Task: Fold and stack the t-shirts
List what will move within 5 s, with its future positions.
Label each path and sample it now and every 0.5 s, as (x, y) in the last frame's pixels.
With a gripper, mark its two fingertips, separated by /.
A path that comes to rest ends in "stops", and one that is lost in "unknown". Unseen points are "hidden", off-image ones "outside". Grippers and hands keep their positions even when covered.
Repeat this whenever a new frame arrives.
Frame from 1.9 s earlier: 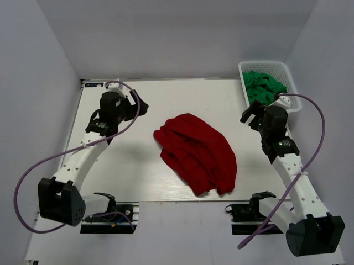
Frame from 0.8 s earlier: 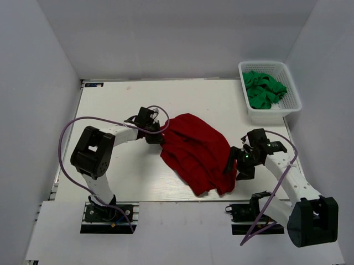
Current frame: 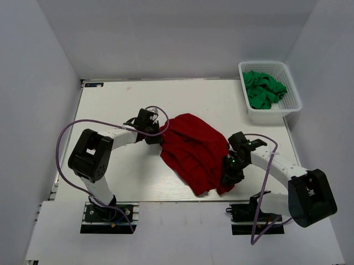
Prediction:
red t-shirt: (197, 153) (194, 148) (183, 115) (195, 101) (189, 102) (184, 119) (179, 127) stops
robot's left gripper: (163, 142)/(163, 142) (162, 125)/(162, 125) (149, 73)/(149, 73) (104, 60)/(104, 60) (76, 57)/(76, 57) (66, 52)/(66, 52) (121, 79)/(121, 79) (118, 86)/(131, 83) (121, 101)/(137, 96) (145, 136)/(160, 132) (146, 137)/(161, 132)
robot's right gripper: (220, 184)/(225, 185) (220, 165)/(220, 165) (231, 101)/(231, 101) (287, 70)/(287, 70) (301, 72)/(301, 72) (283, 75)/(283, 75) (229, 90)/(229, 90) (211, 85)/(218, 87) (211, 102)/(226, 103) (205, 146)/(219, 148) (202, 152)/(217, 152)

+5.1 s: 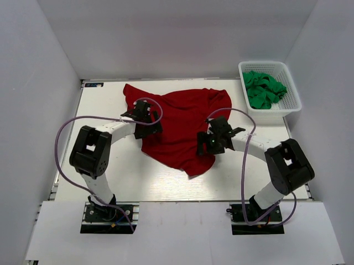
red t-shirt: (178, 126) (172, 125) (171, 125) (171, 125) (171, 125) (171, 125) (174, 122) (188, 112) (216, 107) (235, 124) (216, 143)
robot's left gripper: (145, 136)/(160, 131) (131, 124)/(146, 120) (133, 117)/(149, 113) (164, 151)/(180, 154) (172, 171)/(185, 178) (174, 174)/(178, 177) (171, 165)/(171, 165) (152, 125)/(152, 125) (84, 60)/(84, 60) (30, 53)/(30, 53) (123, 68)/(123, 68)
robot's right gripper: (196, 154)/(209, 153) (177, 178)/(185, 172) (173, 150)/(186, 142) (208, 105)/(223, 108) (211, 105)/(223, 108) (212, 107)/(220, 110) (217, 107)/(217, 107) (229, 90)/(229, 90) (264, 54)/(264, 54) (286, 55)/(286, 55) (195, 74)/(195, 74)

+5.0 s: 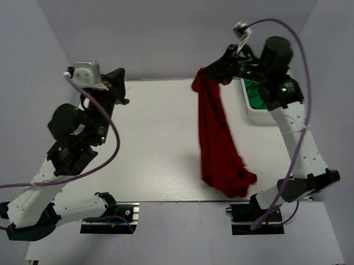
red t-shirt: (221, 144) (166, 140) (171, 142) (173, 143) (173, 143) (173, 143) (173, 143) (173, 143) (172, 134) (172, 104) (169, 99)
robot's left gripper: (122, 66)/(122, 66) (133, 102)/(155, 99) (130, 135)/(147, 130) (135, 145)/(150, 140) (135, 147)/(149, 142) (128, 142)/(144, 135) (129, 150)/(143, 145) (144, 143)/(144, 143) (133, 119)/(133, 119) (101, 72)/(101, 72) (43, 52)/(43, 52)
robot's right gripper: (198, 70)/(198, 70) (193, 104)/(193, 104) (217, 121)/(217, 121) (219, 121)/(219, 121) (218, 123)/(218, 123) (218, 123)/(218, 123) (218, 125)/(218, 125) (218, 125)/(218, 125) (220, 115)/(220, 115) (245, 66)/(245, 66) (272, 59)/(272, 59)

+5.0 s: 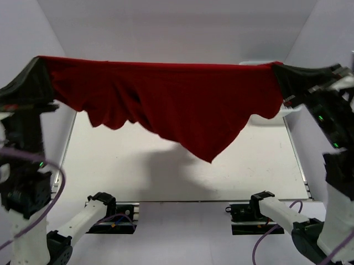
red t-shirt: (169, 98) (161, 150) (176, 155) (177, 148) (177, 137) stops
robot's left gripper: (37, 54)/(37, 54) (15, 78)/(15, 78) (116, 83)/(116, 83) (128, 94)/(128, 94) (120, 92)/(134, 86) (130, 100)/(145, 95) (143, 118)/(157, 113) (143, 121)/(156, 116) (142, 123)/(156, 118) stops
robot's right gripper: (276, 61)/(276, 61) (278, 90)/(278, 90) (224, 101)/(224, 101) (207, 91)/(207, 91) (204, 86)/(217, 87) (207, 99)/(220, 103) (206, 112)/(217, 118) (206, 113)/(216, 120) (205, 109)/(212, 115) (207, 110)/(213, 115) (208, 108)/(214, 113)

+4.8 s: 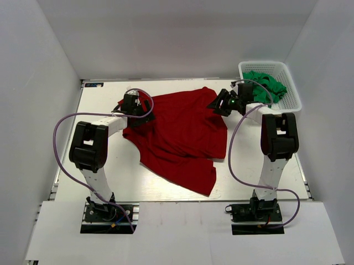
red t-shirt: (177, 136) (178, 138) (177, 153) (175, 164) (175, 164) (175, 164) (175, 164) (175, 164) (176, 162) stops
robot's left gripper: (141, 123)/(155, 118) (140, 127)/(154, 121) (136, 149)/(150, 142) (123, 141)/(138, 132) (115, 147)/(129, 137) (112, 149)/(126, 138) (111, 149)/(125, 138) (111, 152)/(125, 141) (110, 148)/(123, 136) (110, 140)/(117, 132) (116, 129)/(116, 129)
robot's right gripper: (207, 107)/(213, 111) (211, 119)/(218, 123) (217, 146)/(224, 150) (221, 145)/(229, 148) (218, 149)/(225, 152) (216, 148)/(219, 150) (217, 150)/(217, 150) (221, 130)/(221, 130) (229, 119)/(229, 119) stops

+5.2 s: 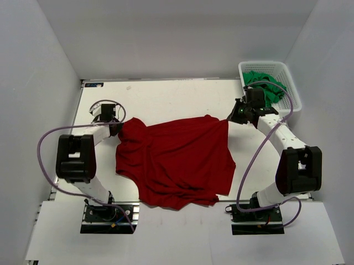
red t-shirt: (176, 161) (176, 141) (164, 112) (152, 102) (152, 144) (161, 148) (167, 134) (170, 126) (172, 123) (172, 127) (173, 128)
robot's left gripper: (118, 128)/(118, 128) (101, 88)/(101, 88) (72, 51)/(72, 51) (10, 34)/(10, 34) outside (43, 36)/(43, 36) (94, 61)/(94, 61) (108, 64)/(108, 64) (113, 60)/(114, 59) (113, 72)/(126, 65) (127, 95)/(141, 88)
robot's right gripper: (228, 118)/(228, 118) (239, 94)/(239, 94) (258, 68)/(258, 68) (290, 55)/(290, 55) (326, 86)/(326, 86) (277, 70)/(277, 70) (246, 83)/(246, 83) (235, 78)/(235, 78) (229, 61)/(229, 61) (217, 68)/(231, 66) (213, 98)/(227, 98)

